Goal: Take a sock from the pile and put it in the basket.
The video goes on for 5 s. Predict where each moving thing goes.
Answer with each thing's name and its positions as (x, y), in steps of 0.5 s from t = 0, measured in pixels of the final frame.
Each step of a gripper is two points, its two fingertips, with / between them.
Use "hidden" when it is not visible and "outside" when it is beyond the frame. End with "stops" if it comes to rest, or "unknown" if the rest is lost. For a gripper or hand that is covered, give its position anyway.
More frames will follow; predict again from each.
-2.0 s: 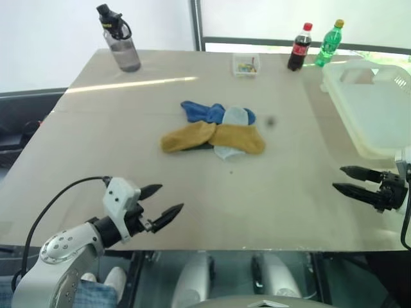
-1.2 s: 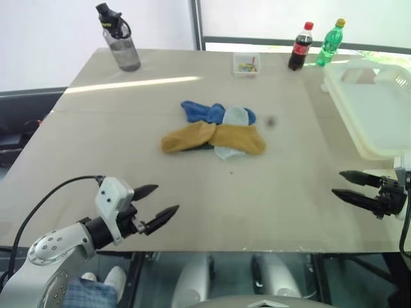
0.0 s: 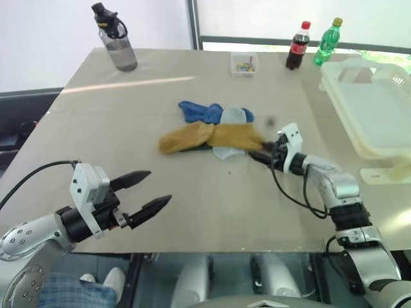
mustard yellow sock: (235, 138) (235, 138) (235, 138) (235, 138) (235, 138) (234, 137) (234, 137) (252, 166) (260, 185) stops
left gripper: (151, 172)/(171, 196) (152, 171)/(172, 194) (151, 171)/(171, 194) (150, 171)/(170, 194) (151, 172)/(171, 195) (153, 170)/(173, 193) (153, 169)/(173, 193) (156, 171)/(176, 194) (157, 171)/(177, 194) (160, 170)/(179, 193) (162, 156)/(182, 177)
right gripper: (261, 144)/(247, 153) (260, 146)/(258, 148) (256, 149)/(253, 151) (260, 150)/(257, 152) (262, 147)/(257, 152) (262, 138)/(248, 150) (256, 146)/(254, 148) (277, 175)/(275, 179) (288, 187)/(286, 193) (286, 172)/(277, 195) (282, 150)/(274, 176)

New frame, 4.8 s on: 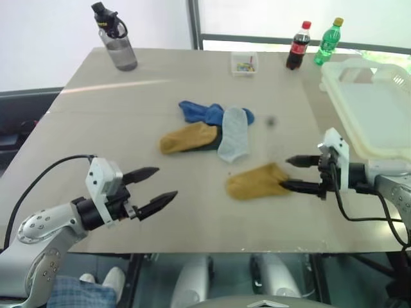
mustard yellow sock: (188, 137) (188, 137) (189, 137) (190, 137) (192, 139) (208, 147) (234, 156) (246, 162) stops
left gripper: (159, 169)/(178, 191) (166, 138)/(188, 155) (183, 137)/(198, 148) (200, 136)/(207, 141) (213, 139)/(216, 141) (229, 147)/(232, 149) (255, 154)/(259, 159) (257, 158)/(267, 169) (222, 166)/(233, 173) (207, 169)/(219, 174) (211, 170)/(217, 173)
right gripper: (286, 160)/(279, 184) (277, 135)/(268, 165) (279, 133)/(268, 163) (281, 131)/(269, 161) (282, 131)/(269, 161) (283, 132)/(270, 162) (284, 134)/(271, 163) (285, 138)/(270, 165) (280, 149)/(264, 167) (274, 158)/(266, 165) (271, 161)/(269, 163)

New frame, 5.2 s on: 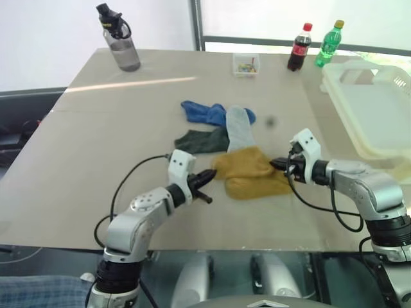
mustard yellow sock: (243, 163) (246, 163) (258, 170) (262, 181) (263, 183) (263, 182) (262, 183) stops
left gripper: (214, 170)/(216, 171) (218, 167)/(220, 169) (228, 175)/(230, 177) (232, 187)/(235, 189) (232, 189)/(235, 191) (232, 189)/(235, 191) (232, 189)/(235, 191) (231, 189)/(233, 191) (226, 187)/(233, 189) (216, 181)/(233, 187) (232, 172)/(236, 173)
right gripper: (271, 160)/(269, 163) (270, 158)/(268, 160) (287, 162)/(286, 165) (293, 172)/(291, 174) (293, 173)/(292, 175) (293, 173)/(292, 175) (295, 166)/(289, 171) (285, 164)/(275, 175) (267, 179)/(258, 191) stops

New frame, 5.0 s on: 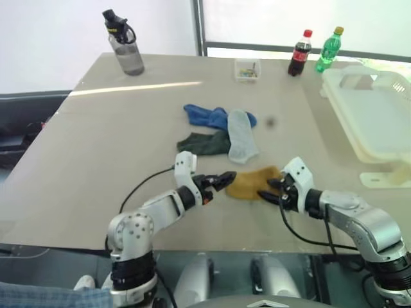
mustard yellow sock: (260, 184) (259, 184) (265, 183) (271, 182) (271, 183) (274, 185) (261, 188) (261, 187) (266, 184) (268, 168) (324, 131)
mustard yellow sock: (259, 184) (259, 183) (264, 179) (269, 179) (271, 181) (274, 184) (261, 187) (261, 186) (265, 184) (268, 168) (324, 131)
left gripper: (232, 172)/(236, 173) (248, 182)/(250, 184) (258, 162)/(258, 165) (265, 162)/(265, 165) (271, 163)/(268, 177) (276, 169)/(272, 181) (259, 187)/(258, 191) (249, 191)/(252, 194) (220, 169)/(231, 191) (209, 149)/(227, 173) (218, 134)/(232, 163)
right gripper: (267, 181)/(257, 192) (264, 180)/(254, 191) (265, 181)/(255, 192) (282, 174)/(270, 187) (301, 170)/(281, 184) (288, 174)/(267, 180) (273, 180)/(256, 190) (273, 179)/(258, 186) (270, 182)/(266, 183) (273, 164)/(270, 166) (327, 127)/(325, 129)

